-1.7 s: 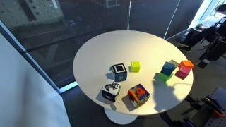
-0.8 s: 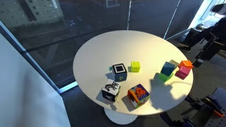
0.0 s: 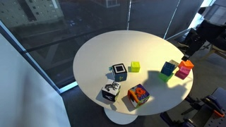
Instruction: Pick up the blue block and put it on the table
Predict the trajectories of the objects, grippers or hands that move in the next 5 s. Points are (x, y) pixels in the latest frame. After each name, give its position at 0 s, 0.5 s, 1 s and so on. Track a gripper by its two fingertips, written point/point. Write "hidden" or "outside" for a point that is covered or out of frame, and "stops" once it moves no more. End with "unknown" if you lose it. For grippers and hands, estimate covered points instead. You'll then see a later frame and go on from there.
blue block: (168, 69) (168, 69) (168, 69) (168, 69) (168, 69) (168, 69) (168, 69) (168, 69) (167, 69) (167, 67) (167, 61)
gripper: (190, 54)/(184, 60) (185, 58)/(178, 65) (179, 61)/(171, 68) (176, 62)/(168, 69) (175, 62)/(167, 68) (174, 61)/(166, 68) (173, 61)/(165, 68) (173, 62)/(165, 69) (172, 66)/(166, 71) (171, 65)/(166, 69) (171, 59)/(165, 62)

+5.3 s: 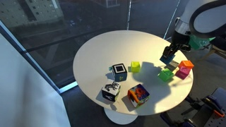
blue block: (167, 58) (165, 61) (164, 63) (163, 65) stops
gripper: (171, 56)/(165, 59) (169, 58)/(163, 61) (169, 61)/(163, 64) (169, 61)/(163, 64) (172, 60)/(162, 64) (175, 59)/(166, 64) (182, 59)/(172, 65) (188, 57)/(178, 64) (196, 50)/(186, 58) (206, 43)/(195, 52) (214, 41)/(203, 51)

